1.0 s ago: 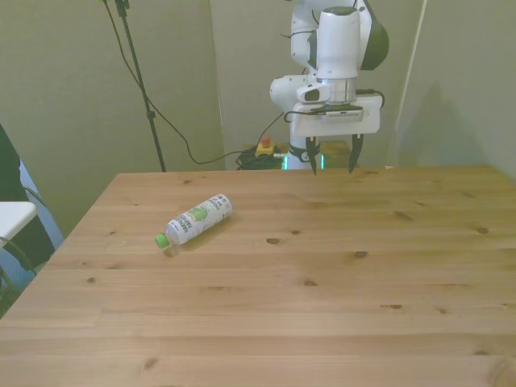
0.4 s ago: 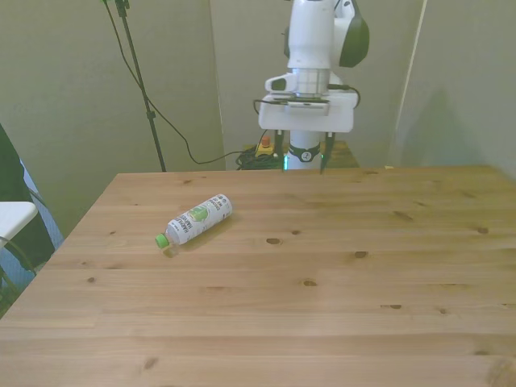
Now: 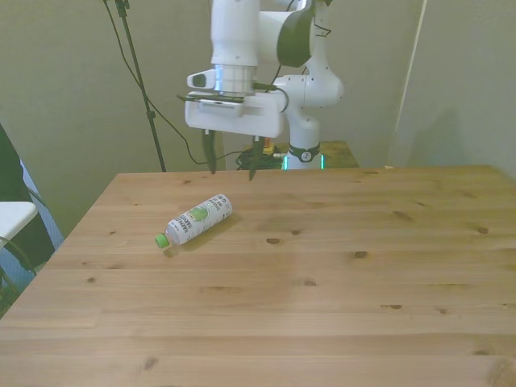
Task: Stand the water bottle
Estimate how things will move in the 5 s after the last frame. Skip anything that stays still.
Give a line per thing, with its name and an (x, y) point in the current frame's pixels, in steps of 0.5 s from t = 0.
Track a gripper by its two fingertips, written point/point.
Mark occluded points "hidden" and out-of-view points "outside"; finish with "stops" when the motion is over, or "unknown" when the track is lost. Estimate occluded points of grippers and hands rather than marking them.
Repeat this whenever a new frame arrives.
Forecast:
white-labeled bottle with green cap: (197, 220) (197, 220) (197, 220) (197, 220) (197, 220) (207, 220) (216, 221) (228, 216) (247, 189) (256, 182) (259, 195)
gripper: (221, 170)/(255, 176) (171, 196)/(202, 205) (155, 215)/(183, 227) (157, 232)/(184, 245) (160, 241)/(186, 254) (166, 244)/(185, 254) (181, 246)/(192, 252) (204, 233)/(212, 236) (221, 186)/(230, 189) (215, 167)/(221, 173) (232, 184)/(238, 192)

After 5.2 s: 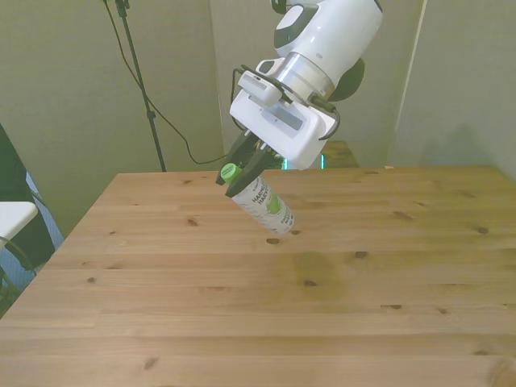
white-labeled bottle with green cap: (260, 201) (245, 228) (248, 257) (249, 280) (245, 299) (249, 300) (254, 301) stops
gripper: (225, 182)/(231, 190) (211, 196)/(215, 204) (216, 217)/(218, 227) (220, 246)/(222, 258) (221, 258)/(223, 271) (226, 264)/(228, 277) (227, 262)/(229, 276) (232, 228)/(239, 257) (264, 160)/(297, 190) (273, 141)/(311, 162) (294, 140)/(332, 149)

